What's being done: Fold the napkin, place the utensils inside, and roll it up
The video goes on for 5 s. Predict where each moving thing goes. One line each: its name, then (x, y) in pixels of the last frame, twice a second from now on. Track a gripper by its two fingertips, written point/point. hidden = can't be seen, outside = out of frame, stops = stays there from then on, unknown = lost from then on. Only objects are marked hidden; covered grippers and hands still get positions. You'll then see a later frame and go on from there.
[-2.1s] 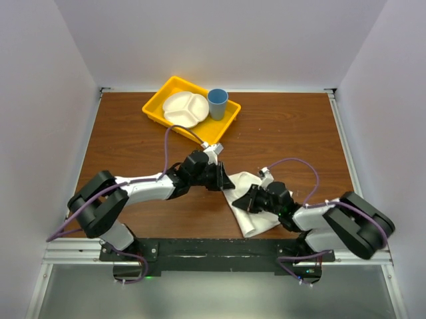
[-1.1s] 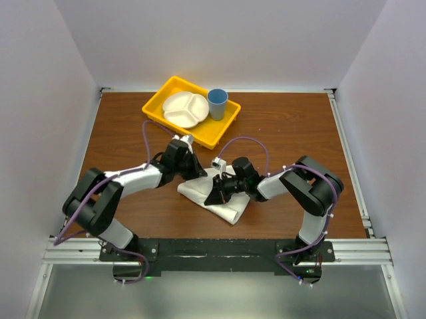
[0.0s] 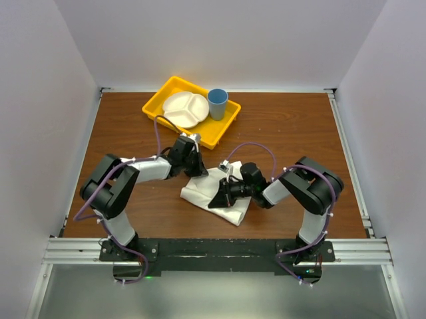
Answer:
robot's left gripper: (207, 173)/(207, 173) (198, 171)/(198, 171) (201, 194)/(201, 194) (203, 196)/(203, 196) (205, 196)/(205, 196) (206, 196)/(206, 196) (206, 196)/(206, 196) (201, 198)/(201, 198) (189, 168)/(196, 167) (198, 189)/(201, 188) (203, 189)/(203, 189)
robot's right gripper: (209, 207)/(209, 207) (206, 208)/(206, 208) (205, 208)/(205, 208) (205, 208)/(205, 208) (202, 206)/(213, 199) (212, 216)/(223, 202) (212, 219)/(220, 207) (210, 213)/(214, 209) (204, 207)/(206, 205) (210, 207)/(211, 207) (211, 206)/(213, 206)

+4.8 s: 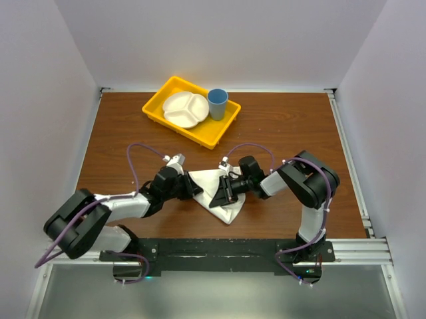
white cloth napkin: (219, 192) (219, 192) (219, 193) (218, 195) (222, 196) (217, 201) (217, 202) (218, 201) (218, 200) (215, 200) (210, 201)
robot's left gripper: (201, 189)/(202, 189) (206, 189)/(206, 189) (206, 191)/(206, 191) (205, 192)/(205, 192) (196, 191)/(199, 190) (195, 180)/(199, 180) (202, 192)/(205, 192) (202, 198)/(204, 197) (202, 198)/(202, 198) (200, 198)/(200, 198) (193, 192)/(197, 192)
robot's right gripper: (210, 206)/(211, 207) (211, 205)/(215, 204) (206, 213)/(219, 201) (199, 207)/(211, 195) (207, 205)/(209, 203) (206, 210)/(208, 209) (208, 211)/(209, 211) (208, 209)/(209, 209) (208, 213)/(218, 203) (210, 223)/(218, 208) (205, 211)/(207, 209)

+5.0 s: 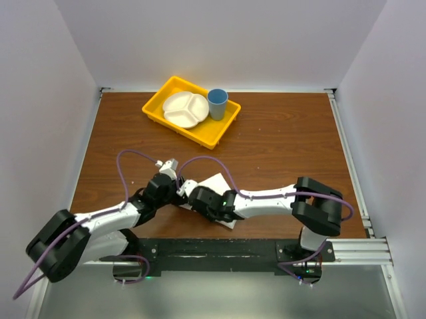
white cloth napkin: (210, 201) (207, 200) (209, 202) (210, 203) (210, 201) (209, 199) (207, 198) (199, 203) (200, 206) stops
robot's left gripper: (194, 194)/(197, 193) (190, 180)/(195, 180) (191, 193)/(195, 193) (192, 191)/(193, 191) (193, 190)/(194, 190) (193, 190)/(194, 190) (190, 192)/(192, 191) (181, 177)/(186, 176) (184, 188)/(189, 187) stops
robot's right gripper: (206, 212)/(208, 209) (200, 210)/(201, 209) (202, 210)/(203, 210) (203, 208)/(206, 208) (201, 213)/(212, 201) (202, 213)/(210, 201) (207, 204)/(208, 202) (197, 205)/(199, 204) (197, 209)/(198, 209) (198, 210)/(199, 210) (195, 213)/(206, 202)

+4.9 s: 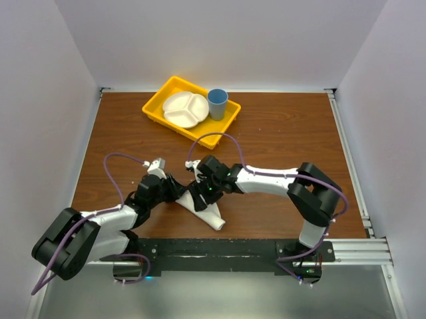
white cloth napkin: (201, 207) (200, 206) (200, 204) (202, 202) (203, 201) (205, 201) (204, 201) (203, 201) (204, 198) (204, 197) (207, 200)
robot's left gripper: (183, 188)/(186, 187) (184, 189)/(187, 188) (183, 189)/(187, 188) (182, 179)/(188, 178) (190, 186)/(195, 185) (191, 185)/(196, 184) (192, 185)/(196, 185) (193, 185)/(197, 184) (193, 185)/(197, 184) (189, 182)/(194, 181) (183, 173)/(189, 172)
robot's right gripper: (196, 210)/(205, 203) (194, 218)/(203, 203) (200, 208)/(202, 205) (201, 204)/(202, 203) (199, 206)/(201, 205) (206, 209)/(212, 206) (209, 210)/(215, 206) (198, 209)/(206, 199) (200, 209)/(207, 199) (204, 200)/(205, 199) (206, 201)/(207, 201)

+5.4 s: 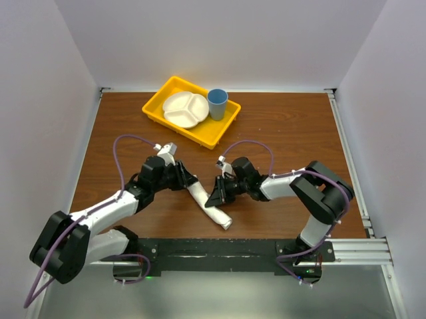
white cloth napkin: (209, 203) (213, 201) (218, 200) (217, 200) (215, 200) (212, 199) (208, 200) (205, 201) (210, 201) stops
robot's left gripper: (192, 179)/(197, 179) (201, 187)/(205, 187) (203, 185)/(207, 185) (203, 185)/(207, 185) (201, 186)/(206, 185) (200, 185)/(204, 184) (193, 182)/(197, 182) (188, 174)/(193, 174) (200, 185)/(205, 185) (196, 189)/(200, 189) (196, 189)/(200, 189)
robot's right gripper: (206, 206)/(207, 206) (210, 204)/(211, 205) (217, 205)/(222, 204) (213, 207)/(224, 201) (204, 209)/(214, 198) (210, 200)/(216, 193) (211, 196)/(211, 196) (204, 200)/(204, 200) (205, 198)/(205, 198) (203, 199)/(208, 197) (210, 204)/(218, 197)

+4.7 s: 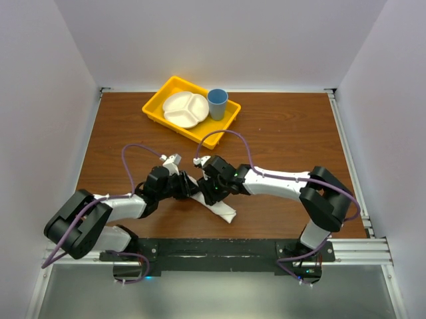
white cloth napkin: (210, 201) (210, 199) (209, 198) (206, 198) (203, 201) (208, 208) (212, 209) (213, 209) (215, 208) stops
robot's left gripper: (196, 189)/(200, 189) (196, 188)/(200, 188) (196, 187)/(200, 187) (191, 185)/(195, 185) (196, 169)/(200, 169) (201, 189)/(205, 189) stops
robot's right gripper: (207, 202)/(214, 197) (208, 211)/(219, 198) (204, 209)/(214, 193) (205, 198)/(208, 195) (204, 206)/(207, 206) (206, 208)/(208, 208) (209, 205)/(213, 205) (206, 198)/(213, 195) (211, 208)/(213, 208) (218, 219)/(220, 218) (205, 201)/(208, 200)

